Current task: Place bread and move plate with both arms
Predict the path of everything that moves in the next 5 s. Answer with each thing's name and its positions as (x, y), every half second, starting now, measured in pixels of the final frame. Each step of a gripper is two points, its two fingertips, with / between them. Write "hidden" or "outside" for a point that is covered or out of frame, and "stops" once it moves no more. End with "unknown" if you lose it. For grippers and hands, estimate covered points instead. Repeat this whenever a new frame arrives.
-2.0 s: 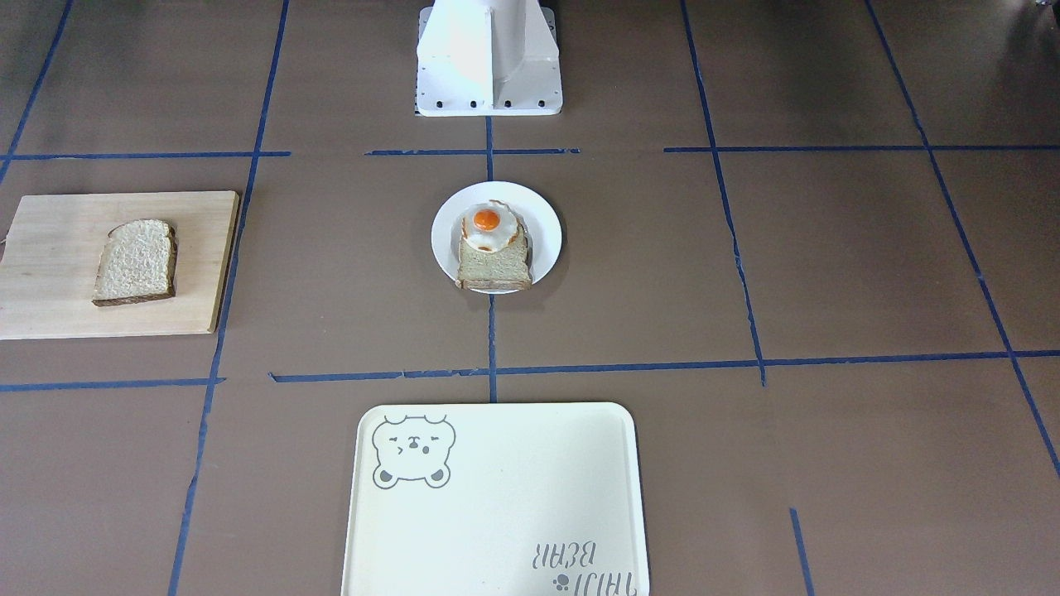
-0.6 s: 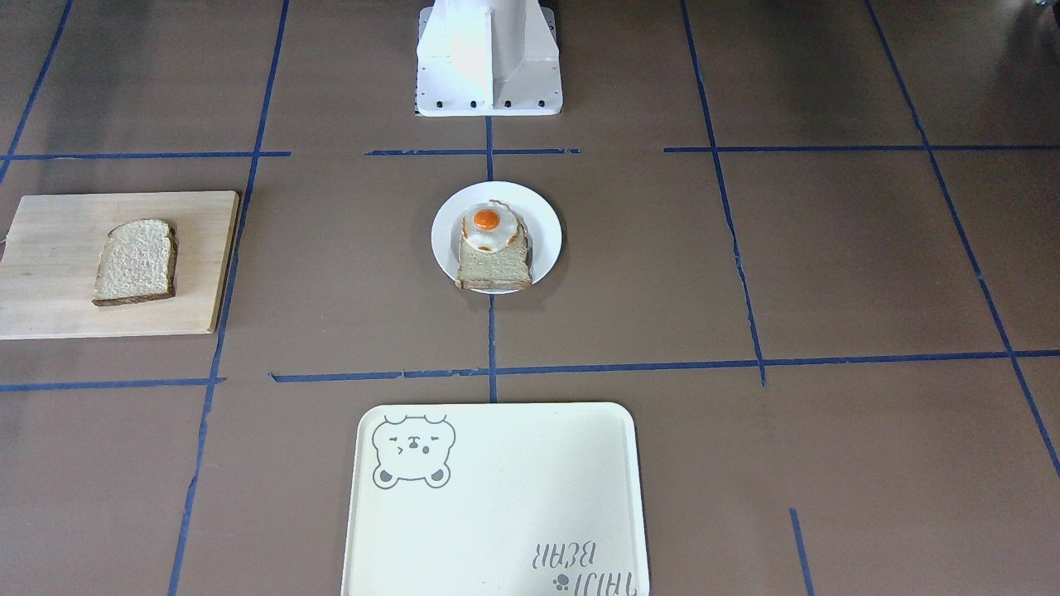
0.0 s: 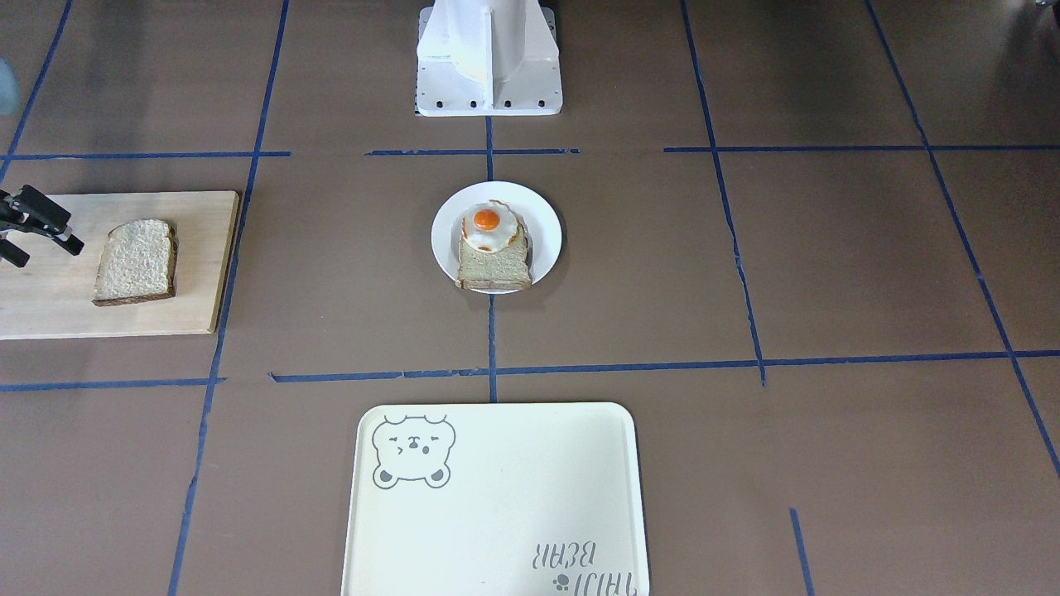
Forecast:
slice of bread: (136, 262) (136, 262) (136, 262) (136, 262) (136, 262) (136, 262) (141, 259) (151, 253) (161, 248) (248, 240) (368, 228)
robot's right gripper: (68, 249)/(18, 260) (121, 267)/(73, 279) (128, 271)/(83, 281) (125, 275)/(91, 282) (123, 276)/(97, 282) (124, 276)/(100, 281) (124, 276)/(104, 281) (116, 278)/(115, 278) (122, 264)/(121, 264) (145, 257)/(145, 257) (291, 245)/(290, 246)

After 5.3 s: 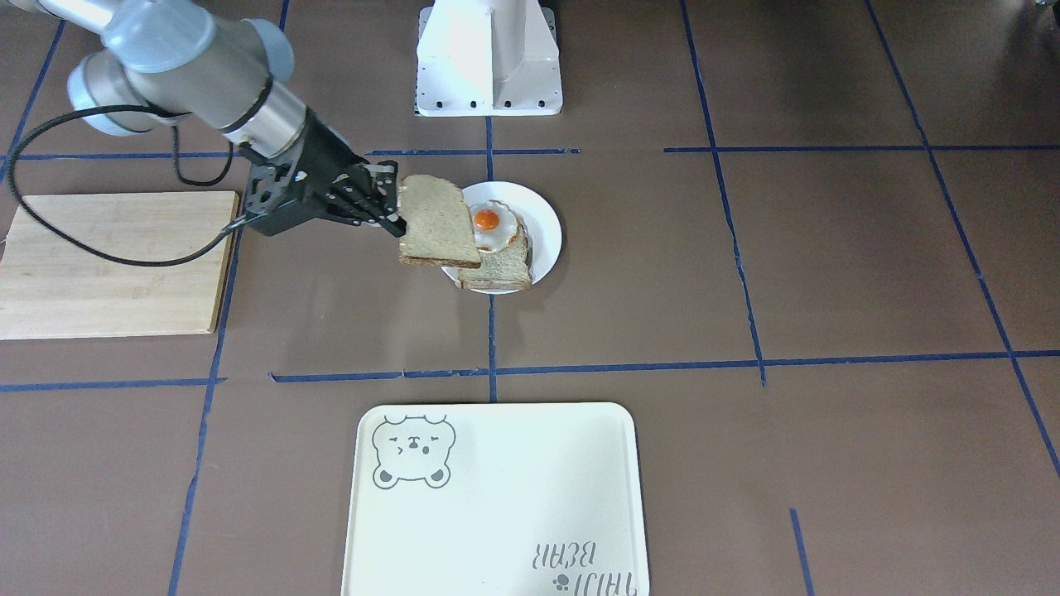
slice of bread: (437, 222) (478, 230) (499, 233) stops
robot's left gripper: outside outside outside outside outside outside outside outside/(1045, 214) (919, 230)/(870, 205) (757, 224)/(716, 204) (651, 214)/(616, 198)
robot's right gripper: (386, 235)/(385, 235) (462, 235)/(461, 235) (473, 236)/(472, 236) (470, 235)/(469, 235) (457, 250)/(435, 252) (368, 285)/(306, 287) (144, 271)/(66, 286) outside outside stops

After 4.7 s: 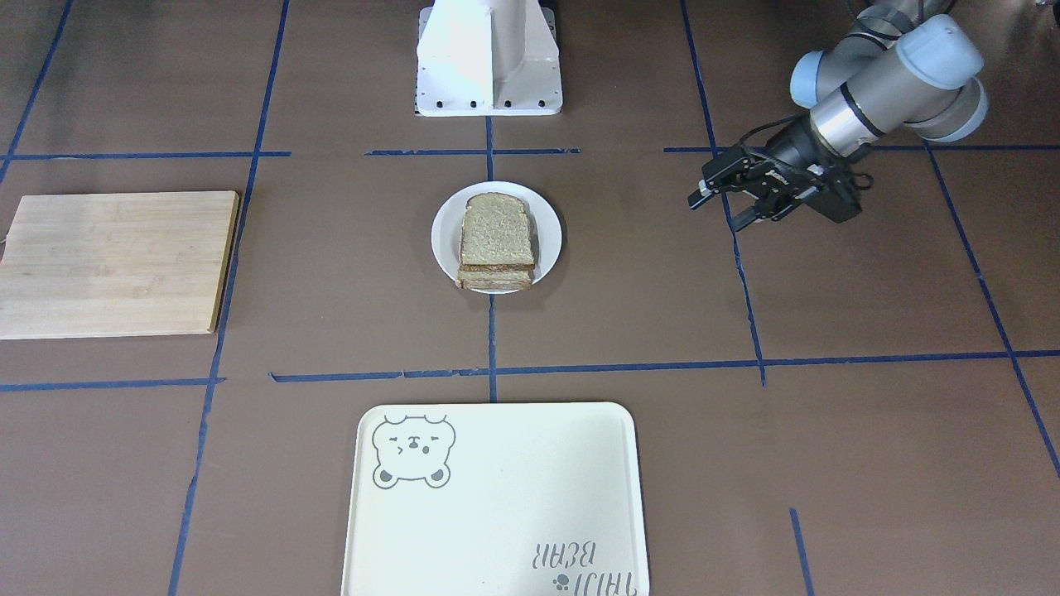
slice of bread: (497, 233) (497, 233) (497, 233) (497, 234) (495, 235) (493, 236) (491, 237) (489, 238) (493, 307) (501, 427) (520, 510)
round white plate: (497, 237) (497, 237) (497, 237) (497, 237) (495, 238) (493, 239) (490, 239) (488, 240) (491, 305) (499, 419) (518, 498)
slice of bread: (495, 252) (495, 252) (495, 252) (495, 252) (493, 253) (491, 254) (490, 257) (489, 259) (495, 330) (507, 451) (530, 533)
robot's left gripper: (707, 222)/(668, 204) (612, 210)/(580, 195) (570, 214)/(541, 202) (552, 216)/(531, 209) (546, 218)/(537, 215) (541, 221)/(533, 218) (536, 217)/(534, 216) (531, 207)/(530, 206) (527, 240)/(527, 240) (529, 362)/(528, 362) (546, 443)/(545, 444)

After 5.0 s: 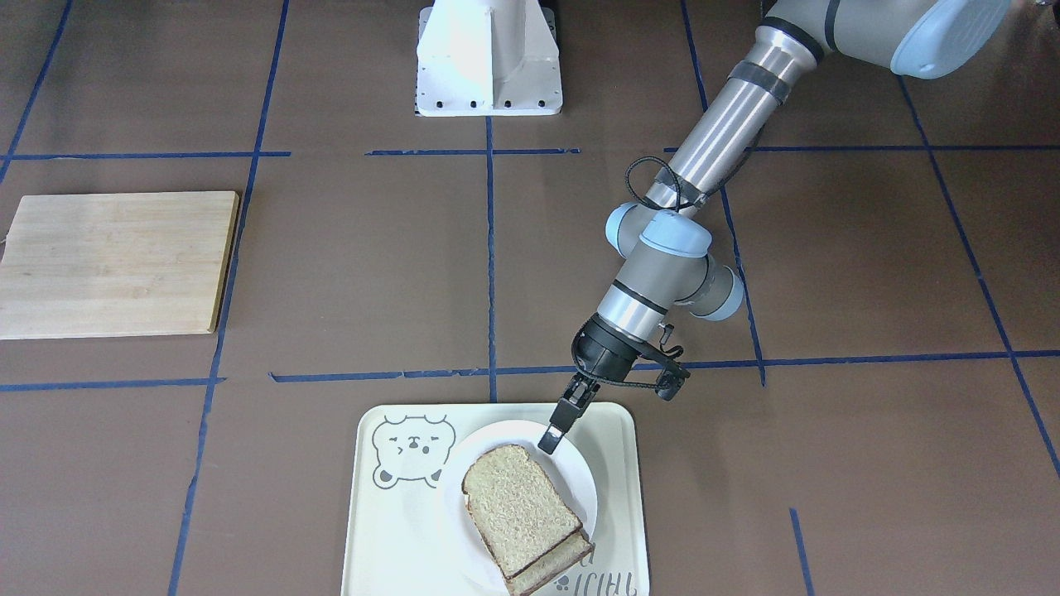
robot's left gripper: (546, 443)/(545, 444) (549, 439)/(541, 449) (593, 403)/(572, 417) (706, 366)/(668, 373) (881, 340)/(821, 331) outside/(996, 273) outside outside outside stops

